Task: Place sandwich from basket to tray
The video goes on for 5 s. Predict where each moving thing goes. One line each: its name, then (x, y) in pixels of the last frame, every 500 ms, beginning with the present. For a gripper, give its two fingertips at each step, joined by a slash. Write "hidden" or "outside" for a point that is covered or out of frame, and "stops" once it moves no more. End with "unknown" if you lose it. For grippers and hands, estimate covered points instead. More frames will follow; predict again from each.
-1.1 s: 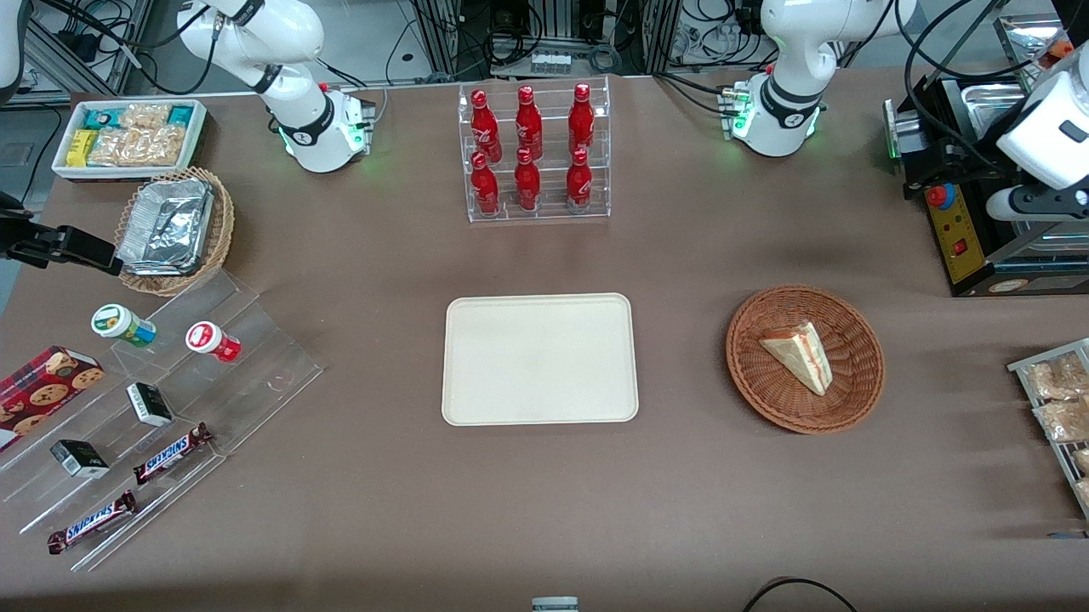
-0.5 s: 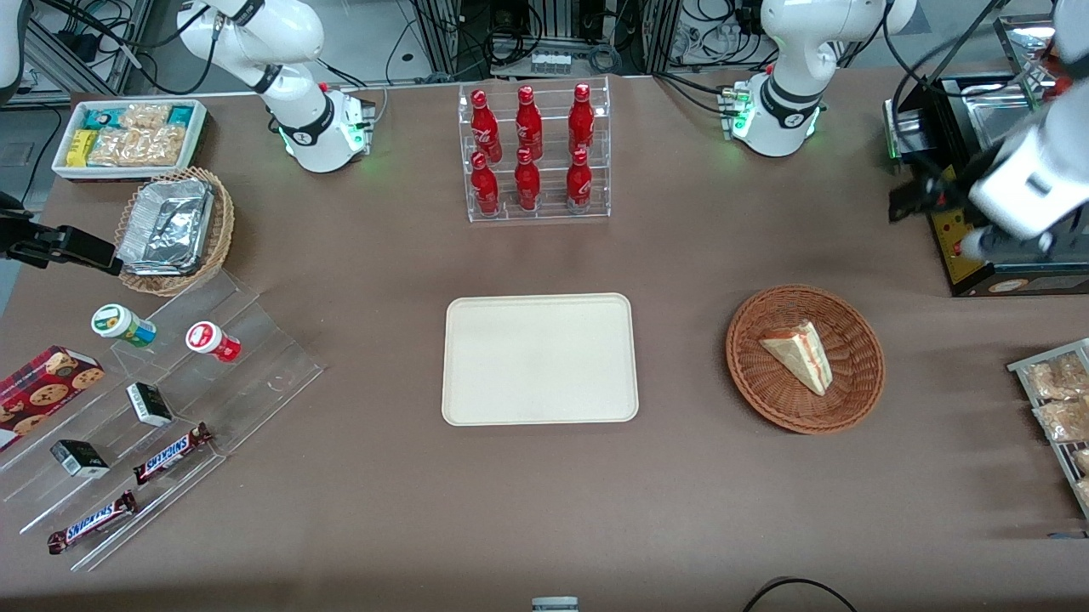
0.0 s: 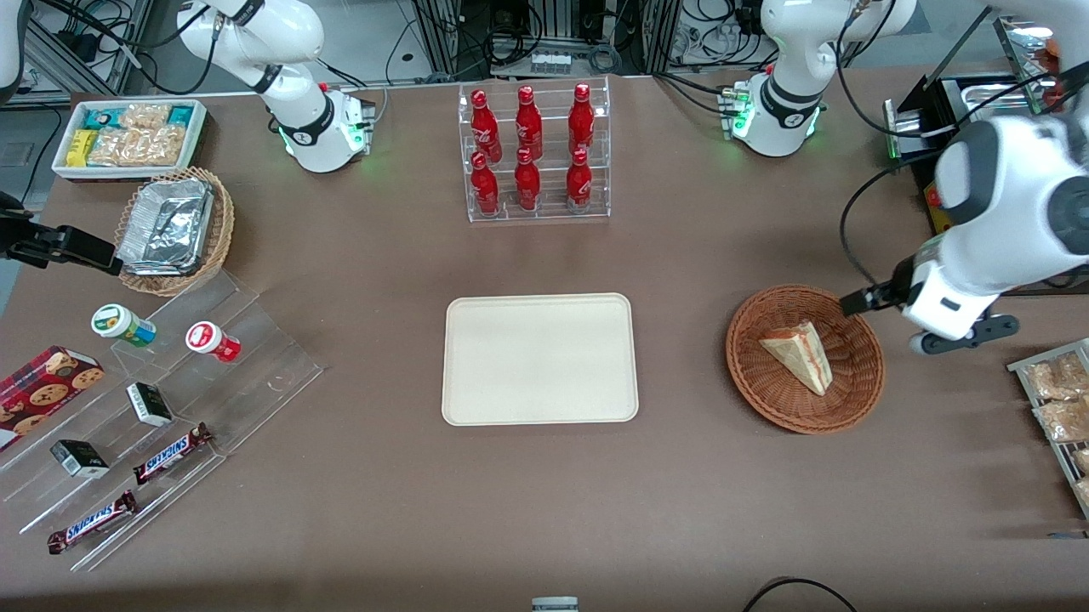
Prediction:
triangular sandwich: (801, 355) (801, 355) (802, 359) (803, 362) (806, 356) (757, 342) (654, 344) (560, 354) (533, 359) stops
gripper: (847, 310)/(899, 296) (803, 338)/(840, 311) (787, 350)/(820, 322) (782, 353)/(813, 329) (803, 349)/(814, 341) (763, 316)/(772, 311) (630, 312)/(638, 310) (553, 329)/(561, 329) (530, 342)/(537, 341) (517, 345)/(550, 345) (565, 316)/(619, 301)

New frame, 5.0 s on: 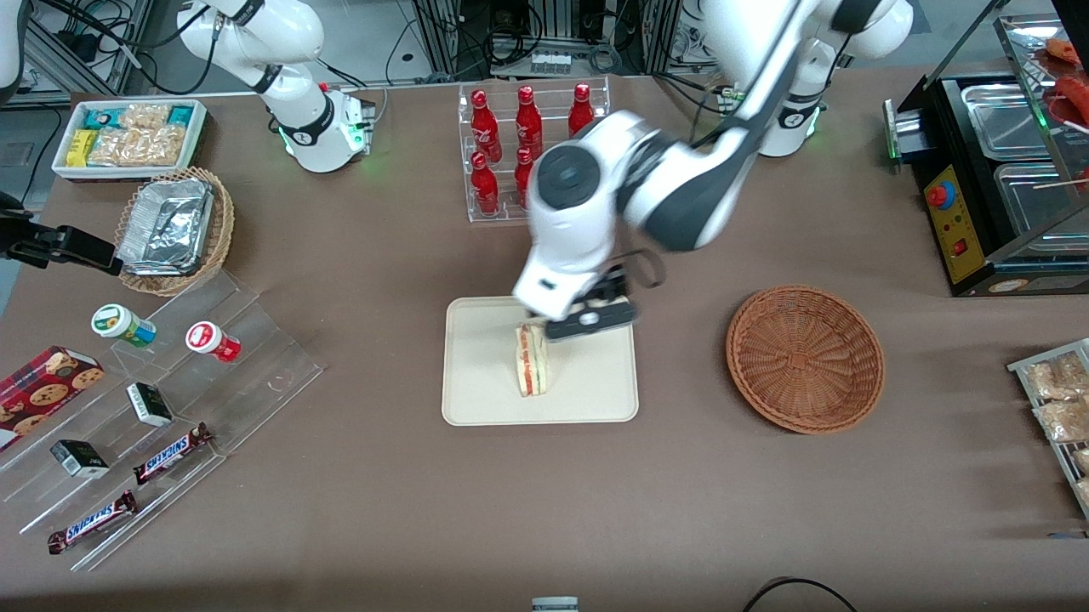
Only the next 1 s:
gripper: (551, 319)/(605, 306) (699, 290)/(761, 269) (822, 272)/(888, 257)

